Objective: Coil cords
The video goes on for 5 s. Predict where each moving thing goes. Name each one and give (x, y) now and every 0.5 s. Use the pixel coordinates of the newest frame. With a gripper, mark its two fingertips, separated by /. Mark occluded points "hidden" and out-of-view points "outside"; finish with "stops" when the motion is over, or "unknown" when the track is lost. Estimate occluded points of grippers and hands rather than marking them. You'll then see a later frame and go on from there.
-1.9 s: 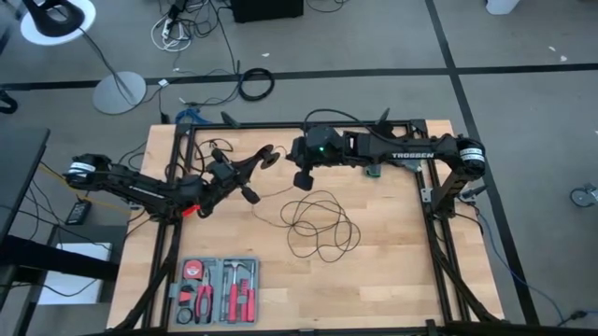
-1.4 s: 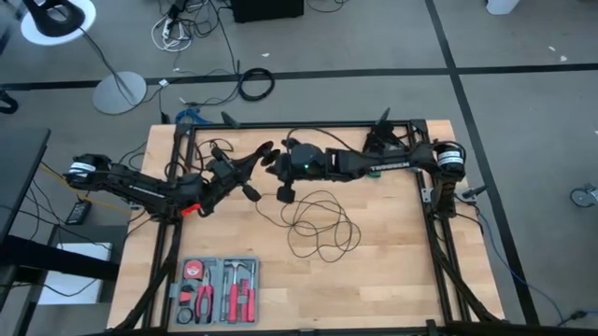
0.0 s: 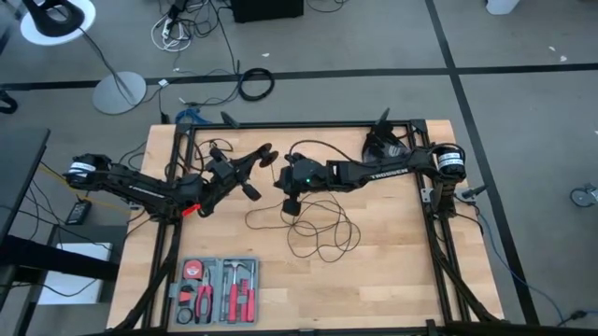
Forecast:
round black spool: (268, 159) (269, 159) (269, 159) (270, 160) (273, 164) (283, 173) (290, 186) (292, 191) stops
robot's left gripper: (257, 152)/(257, 152) (256, 151)/(256, 151) (257, 152)/(257, 152) (259, 154)/(259, 154) (264, 160)/(264, 160) (279, 167)/(279, 167) (296, 182)/(296, 182) (297, 189)/(297, 189) (296, 190)/(296, 190) (296, 193)/(296, 193) (294, 188)/(294, 188)
robot's right gripper: (274, 187)/(275, 186) (272, 187)/(272, 187) (265, 195)/(265, 195) (270, 199)/(270, 199) (278, 198)/(278, 198) (287, 215)/(287, 215) (287, 211)/(287, 211) (284, 203)/(284, 203) (280, 200)/(280, 200) (279, 193)/(279, 193) (295, 182)/(295, 182)

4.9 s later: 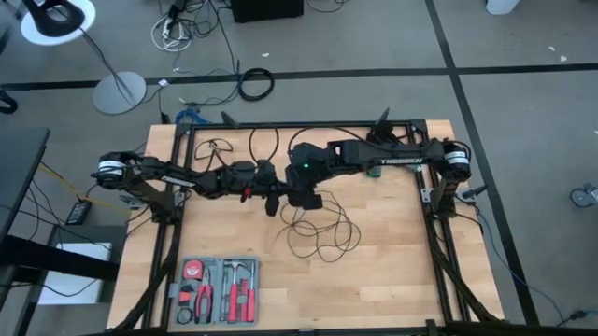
round black spool: (295, 195) (295, 192) (292, 185) (291, 181) (291, 179) (290, 173) (289, 176) (288, 179) (287, 183) stops
robot's left gripper: (295, 189)/(295, 189) (292, 185)/(292, 185) (288, 177)/(288, 177) (286, 173)/(286, 173) (286, 171)/(286, 171) (286, 164)/(286, 164) (286, 169)/(286, 169) (284, 172)/(284, 172) stops
robot's right gripper: (291, 182)/(291, 182) (302, 182)/(302, 182) (315, 187)/(315, 186) (312, 192)/(313, 190) (309, 194)/(309, 194) (282, 194)/(282, 194) (274, 181)/(274, 181) (279, 178)/(280, 177) (287, 173)/(287, 173) (313, 186)/(314, 185) (306, 205)/(308, 199)

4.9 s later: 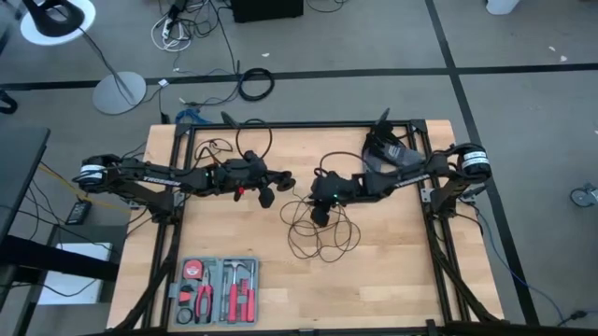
round black spool: (286, 184) (288, 182) (288, 181) (288, 180) (290, 175) (288, 176) (285, 177) (288, 177) (289, 175) (288, 170) (287, 165)
robot's left gripper: (282, 174)/(282, 174) (283, 173)/(283, 173) (283, 171)/(283, 171) (283, 170)/(283, 170) (284, 167)/(284, 167) (281, 168)/(281, 168) (280, 170)/(280, 170) (283, 169)/(283, 169) (284, 167)/(284, 167) (282, 161)/(282, 161) (280, 156)/(280, 156)
robot's right gripper: (307, 203)/(309, 199) (306, 203)/(308, 198) (307, 201)/(310, 196) (306, 201)/(306, 201) (295, 192)/(295, 192) (277, 190)/(277, 190) (290, 172)/(290, 172) (299, 178)/(299, 178) (297, 188)/(299, 184) (303, 191)/(305, 187) (307, 191)/(308, 189)

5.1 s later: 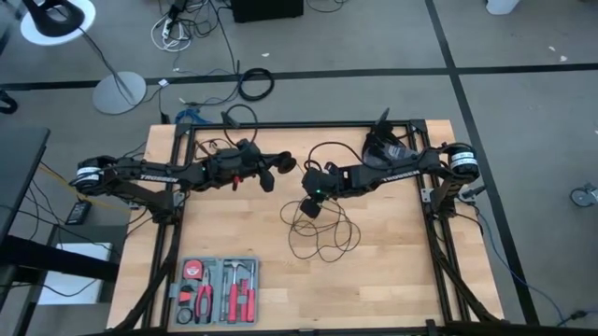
round black spool: (287, 164) (288, 164) (288, 168) (287, 174) (285, 178) (284, 181) (283, 184) (282, 186) stops
robot's left gripper: (280, 156)/(280, 156) (281, 155)/(281, 155) (283, 160)/(283, 160) (282, 167)/(282, 167) (282, 170)/(282, 170) (280, 173)/(280, 173) (280, 176)/(280, 176) stops
robot's right gripper: (307, 190)/(308, 189) (293, 194)/(293, 194) (277, 186)/(277, 186) (277, 175)/(277, 175) (289, 171)/(289, 171) (294, 176)/(295, 173) (298, 187)/(300, 182) (302, 188)/(304, 185) (300, 190)/(302, 187) (300, 190)/(302, 187) (295, 191)/(297, 188)

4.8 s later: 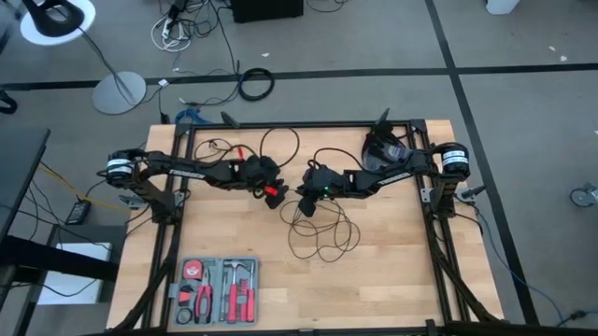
round black spool: (280, 189) (281, 191) (281, 191) (281, 191) (279, 191) (277, 190) (275, 189) (275, 189) (278, 189) (280, 182) (283, 175)
robot's left gripper: (279, 182)/(279, 182) (278, 184)/(278, 184) (281, 185)/(282, 185) (281, 186)/(281, 186) (279, 179)/(279, 179) (273, 180)/(273, 180) (273, 180)/(273, 180) (272, 180)/(272, 180) (275, 180)/(275, 180) (282, 177)/(282, 177) (279, 164)/(279, 164)
robot's right gripper: (296, 191)/(298, 188) (295, 191)/(296, 189) (294, 192)/(296, 189) (295, 192)/(296, 189) (294, 191)/(296, 188) (294, 191)/(294, 190) (293, 197)/(296, 191) (296, 200)/(298, 196) (297, 195)/(297, 195) (297, 190)/(297, 190) (284, 188)/(284, 188)

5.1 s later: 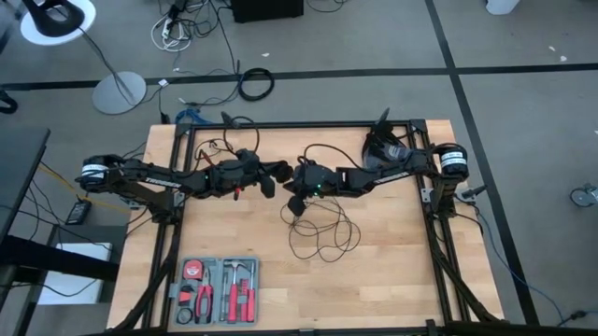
round black spool: (284, 174) (284, 172) (284, 173) (282, 180) (278, 186) (278, 189) (277, 193) (273, 190) (277, 189) (284, 185) (285, 180)
robot's left gripper: (279, 164)/(279, 164) (280, 162)/(280, 162) (279, 162)/(279, 162) (278, 170)/(278, 170) (276, 177)/(276, 177) (276, 181)/(276, 181) (274, 182)/(274, 182) (271, 181)/(271, 181) (276, 180)/(276, 180) (278, 171)/(278, 171) (273, 172)/(273, 172)
robot's right gripper: (284, 186)/(284, 186) (282, 186)/(282, 186) (277, 184)/(277, 184) (276, 182)/(276, 182) (279, 180)/(279, 179) (286, 183)/(287, 182) (295, 190)/(297, 185) (299, 189)/(301, 184) (301, 187)/(301, 187) (287, 197)/(287, 197) (271, 194)/(271, 194)

